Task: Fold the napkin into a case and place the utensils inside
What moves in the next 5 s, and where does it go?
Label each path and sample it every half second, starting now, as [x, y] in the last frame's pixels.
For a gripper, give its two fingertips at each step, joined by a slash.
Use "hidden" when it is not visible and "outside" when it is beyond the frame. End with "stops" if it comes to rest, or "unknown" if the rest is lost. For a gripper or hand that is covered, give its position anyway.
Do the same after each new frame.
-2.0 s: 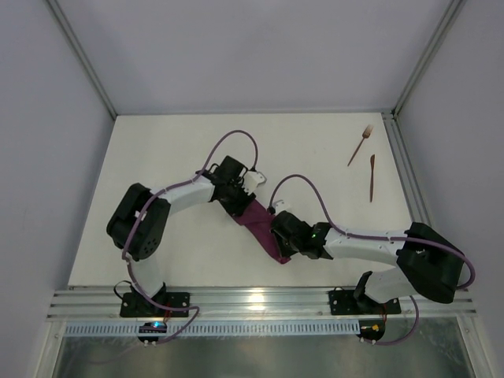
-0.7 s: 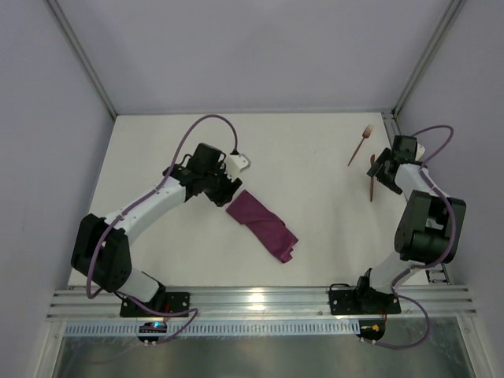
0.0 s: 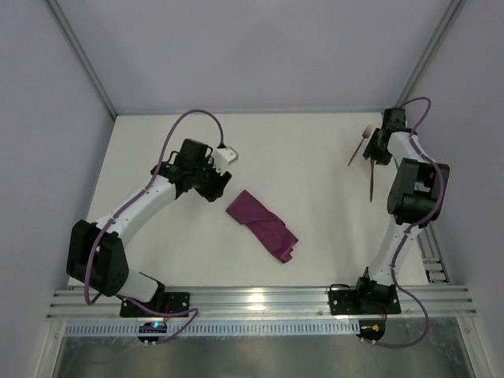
copper fork: [361, 144] [361, 144] [360, 145] [344, 150] [297, 161] [256, 161] [259, 156] [257, 166] [257, 190] [257, 213] [261, 216]
robot's left gripper: [213, 186]/[222, 195] [213, 187]/[222, 196] [212, 189]/[221, 197] [214, 188]/[222, 197] [231, 190]/[237, 202] [241, 188]/[249, 202] [244, 187]/[244, 187] [239, 194]/[240, 194] [233, 223]/[233, 223] [230, 233]/[230, 233] [232, 234]/[232, 234]
robot's right gripper: [366, 160]/[375, 163] [353, 150]/[364, 155] [357, 152]/[357, 152] [345, 152]/[345, 152] [296, 173]/[296, 173] [255, 173]/[255, 173] [249, 170]/[249, 170] [257, 184]/[266, 182] [267, 209]/[269, 193] [259, 210]/[257, 201] [261, 213]/[260, 209]

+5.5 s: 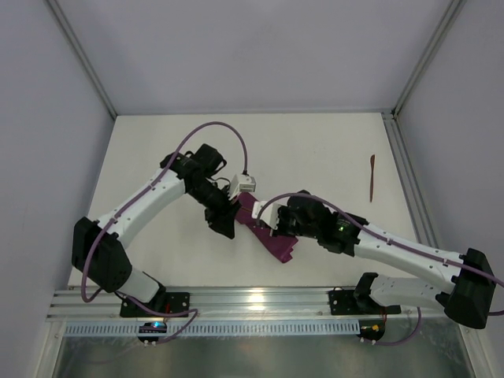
copper fork: [265, 217] [272, 230] [278, 227] [282, 223] [278, 216] [278, 209] [279, 207] [278, 209] [263, 201] [238, 191] [233, 194]
robot's left gripper: [232, 229]/[234, 237] [229, 206]/[233, 215] [236, 196]/[241, 208] [250, 197]/[256, 208] [267, 194]/[274, 203] [279, 197]/[279, 197] [277, 195]/[279, 198] [277, 195]/[281, 199] [268, 191]/[268, 191] [234, 176]/[234, 176] [227, 181]/[227, 181]
robot's right gripper: [271, 220]/[271, 220] [276, 235]/[276, 235] [277, 237]/[277, 237] [278, 233]/[278, 233] [271, 223]/[271, 223] [270, 222]/[270, 221] [272, 222]/[272, 222] [271, 224]/[271, 224] [269, 214]/[274, 209] [264, 222]/[277, 212] [247, 225]/[260, 218]

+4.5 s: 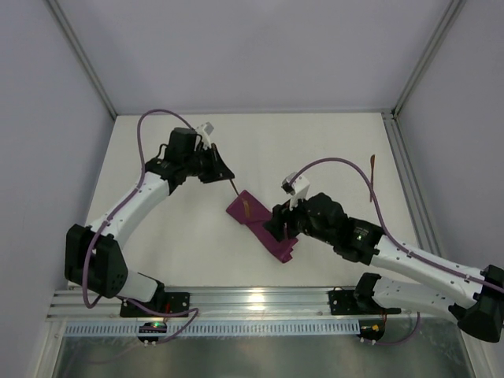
copper fork: [235, 190] [233, 195] [233, 197] [240, 204] [274, 233] [290, 244] [292, 249] [285, 238] [279, 229] [277, 225] [274, 223]
robot's left gripper: [233, 176]/[233, 176] [227, 181]/[227, 181] [226, 182]/[226, 182] [216, 182]/[230, 176] [215, 179]/[229, 182] [246, 201]/[254, 212] [243, 197]/[252, 209] [253, 205]/[259, 218] [251, 200]/[258, 212] [229, 185]/[239, 195] [233, 193]/[240, 199]
robot's right gripper: [263, 224]/[276, 214] [245, 222]/[258, 216] [244, 214]/[244, 214] [250, 217]/[250, 217] [287, 250]/[287, 250] [307, 262]/[307, 262] [306, 266]/[306, 266] [298, 254]/[298, 254] [294, 243]/[294, 243] [293, 242]/[293, 242] [287, 241]/[287, 241]

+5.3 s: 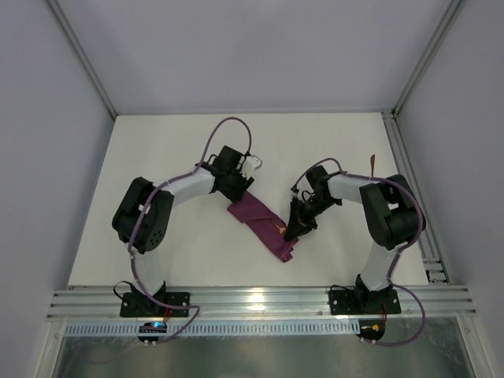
copper knife: [372, 177] [372, 177] [372, 177] [372, 177] [372, 177] [360, 168] [331, 159] [282, 164] [276, 165] [276, 172] [261, 199]
robot's left gripper: [234, 192]/[240, 198] [234, 189]/[241, 196] [233, 188]/[241, 196] [231, 181]/[240, 191] [230, 181]/[240, 192] [231, 183]/[240, 194] [247, 180]/[256, 197] [259, 181]/[268, 196] [263, 183]/[266, 188] [260, 190]/[260, 190] [247, 218]/[247, 219]
robot's right gripper: [285, 239]/[286, 239] [284, 230]/[296, 234] [297, 197]/[322, 197] [372, 174]/[386, 181] [368, 178]/[377, 182] [369, 183]/[369, 183] [320, 164]/[320, 164] [275, 171]/[275, 171] [271, 170]/[271, 170] [271, 174]/[281, 176] [283, 209]/[288, 191]

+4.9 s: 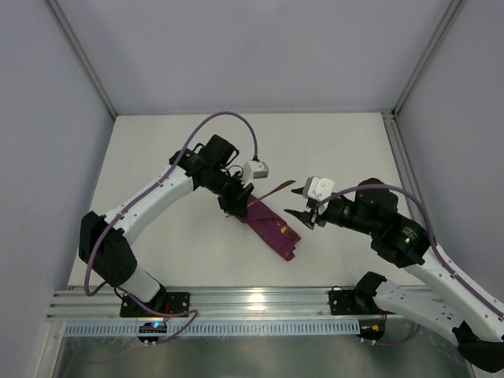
copper knife: [261, 198] [260, 213] [258, 217] [260, 219] [271, 223] [279, 228] [284, 237] [282, 241] [276, 241] [274, 242] [272, 238]
robot's left gripper: [247, 216]/[247, 217] [244, 232]/[244, 233] [243, 235]/[243, 235] [243, 227]/[244, 232] [239, 203]/[248, 223] [224, 183]/[240, 197] [231, 194]/[242, 202] [234, 197]/[242, 203] [234, 202]/[240, 207] [234, 204]/[239, 208] [233, 206]/[238, 210]
robot's right gripper: [284, 208]/[290, 191] [266, 221]/[264, 207] [265, 214]/[264, 207] [266, 214]/[266, 214] [273, 222]/[273, 222] [288, 240]/[288, 240] [292, 252]/[292, 252] [286, 253]/[286, 253] [275, 250]/[275, 250] [274, 251]/[274, 251] [273, 246]/[273, 246]

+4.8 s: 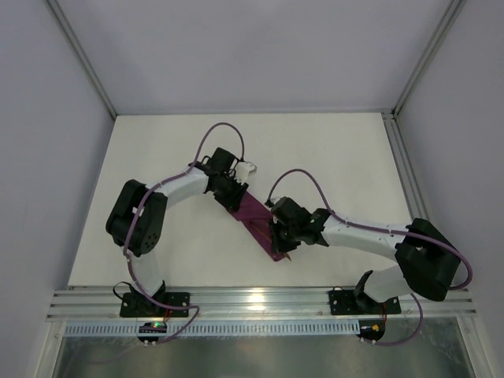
copper knife: [271, 241] [272, 234] [264, 239] [259, 242] hidden hidden [252, 240] [255, 240] [259, 240] stops
robot's right gripper: [273, 251]/[273, 251] [270, 244]/[270, 244] [263, 238]/[266, 238] [264, 237]/[269, 235] [257, 263]/[268, 256] [258, 266]/[267, 261] [261, 263]/[263, 262] [264, 255]/[264, 255] [268, 252]/[268, 252] [269, 256]/[269, 256] [281, 262]/[281, 262]

